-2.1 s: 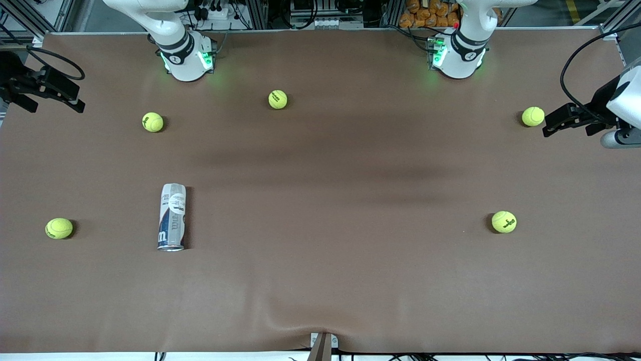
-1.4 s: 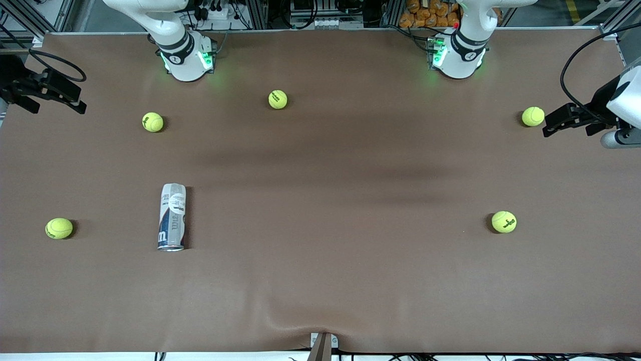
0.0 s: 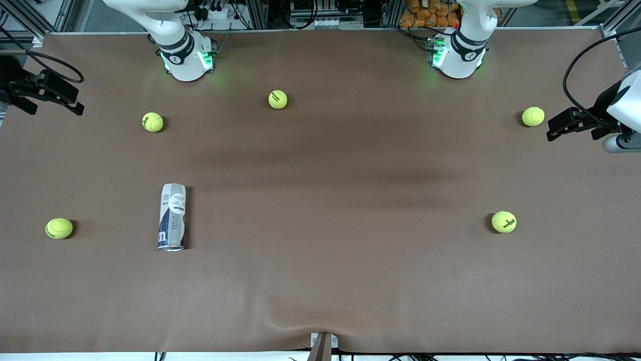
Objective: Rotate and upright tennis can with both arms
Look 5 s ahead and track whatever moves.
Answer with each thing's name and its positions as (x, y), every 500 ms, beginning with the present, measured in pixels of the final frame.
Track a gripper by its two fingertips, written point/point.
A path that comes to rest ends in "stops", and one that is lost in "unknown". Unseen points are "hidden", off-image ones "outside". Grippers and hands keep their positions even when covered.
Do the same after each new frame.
robot's right gripper: (37, 110)/(80, 111) (36, 111)/(79, 112) (35, 112)/(78, 112) (34, 112)/(77, 112) (34, 112)/(77, 112) (34, 113)/(77, 112) (48, 128)/(89, 128) (107, 160)/(140, 159) (138, 188)/(167, 188) (148, 206)/(176, 205) (153, 215)/(179, 214)

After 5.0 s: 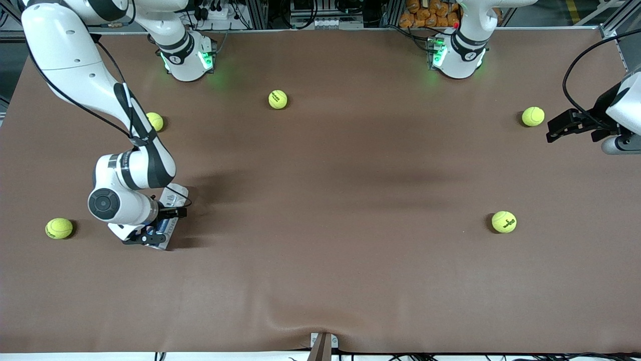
tennis ball can: (166, 216) (170, 219) (225, 213) (298, 183) (329, 178) (342, 181) (343, 197) (343, 194) (343, 182) (344, 166) (344, 159)
robot's left gripper: (549, 139)/(591, 138) (550, 140)/(591, 138) (549, 140)/(591, 139) (549, 141)/(591, 139) (550, 141)/(592, 140) (549, 142)/(590, 140) (546, 144)/(586, 142) (520, 150)/(554, 151) (494, 155)/(519, 155) (474, 154)/(491, 152) (455, 156)/(466, 154)
robot's right gripper: (153, 215)/(179, 214) (161, 219)/(180, 217) (214, 212)/(231, 206) (290, 191)/(300, 181) (332, 188)/(332, 177) (342, 192)/(339, 175) (337, 191)/(339, 172) (248, 196)/(272, 175) (125, 169)/(170, 160) (53, 142)/(103, 143) (24, 125)/(70, 130)

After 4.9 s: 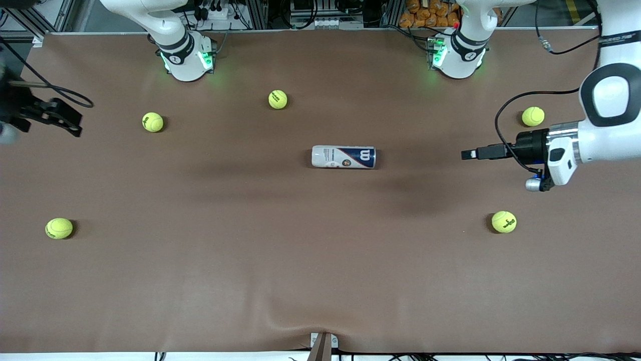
tennis ball can: (344, 156) (344, 165) (344, 176) (344, 172) (344, 164) (344, 164) (344, 166) (344, 170) (342, 171) (338, 174) (327, 170)
robot's left gripper: (462, 156)/(475, 154) (440, 155)/(451, 154) (422, 163)/(431, 166) (403, 173)/(409, 176) (384, 171)/(390, 174) (374, 171)/(380, 174) (370, 166)/(376, 169) (366, 162)/(372, 165) (361, 168)/(364, 169) (357, 172)/(358, 172) (342, 168)/(343, 168)
robot's right gripper: (29, 127)/(77, 132) (27, 126)/(72, 129) (31, 115)/(72, 117) (28, 112)/(70, 113) (28, 129)/(71, 130) stops

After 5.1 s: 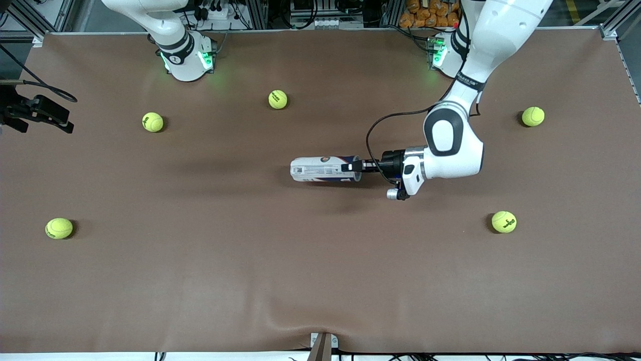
tennis ball can: (325, 169) (319, 164) (317, 161) (323, 153) (328, 153) stops
robot's left gripper: (341, 168)/(342, 168) (326, 163)/(327, 163) (319, 156)/(321, 156) (321, 143)/(322, 143) (320, 146)/(321, 146) (317, 149)/(318, 148) (318, 150)/(319, 149) (317, 151)/(318, 151) (313, 153)/(322, 149) (305, 154)/(323, 147) (308, 156)/(336, 143)
robot's right gripper: (28, 128)/(70, 129) (28, 128)/(70, 129) (29, 128)/(71, 129) (30, 129)/(71, 129) (31, 128)/(73, 129) (32, 129)/(73, 129) (35, 129)/(76, 129) (39, 131)/(80, 131) stops

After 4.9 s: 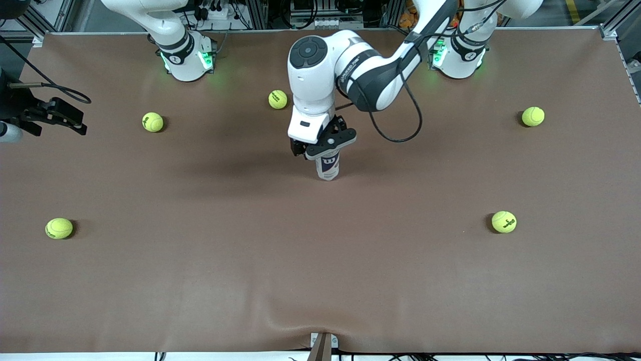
robot's left gripper: (306, 156)/(334, 144) (331, 160)/(362, 148) (379, 176)/(414, 168) (442, 195)/(479, 186) (504, 202)/(542, 194) (504, 158)/(541, 152) (504, 148)/(541, 141) (512, 156)/(549, 149) (532, 155)/(570, 149) (530, 153)/(569, 147) (554, 152)/(593, 147)
robot's right gripper: (41, 132)/(83, 131) (41, 132)/(82, 132) (41, 132)/(82, 132) (40, 134)/(82, 133) (43, 133)/(85, 132) (55, 133)/(97, 130) (102, 131)/(143, 129) (82, 136)/(123, 135) (39, 135)/(82, 135) (30, 127)/(72, 128) (26, 127)/(69, 127)

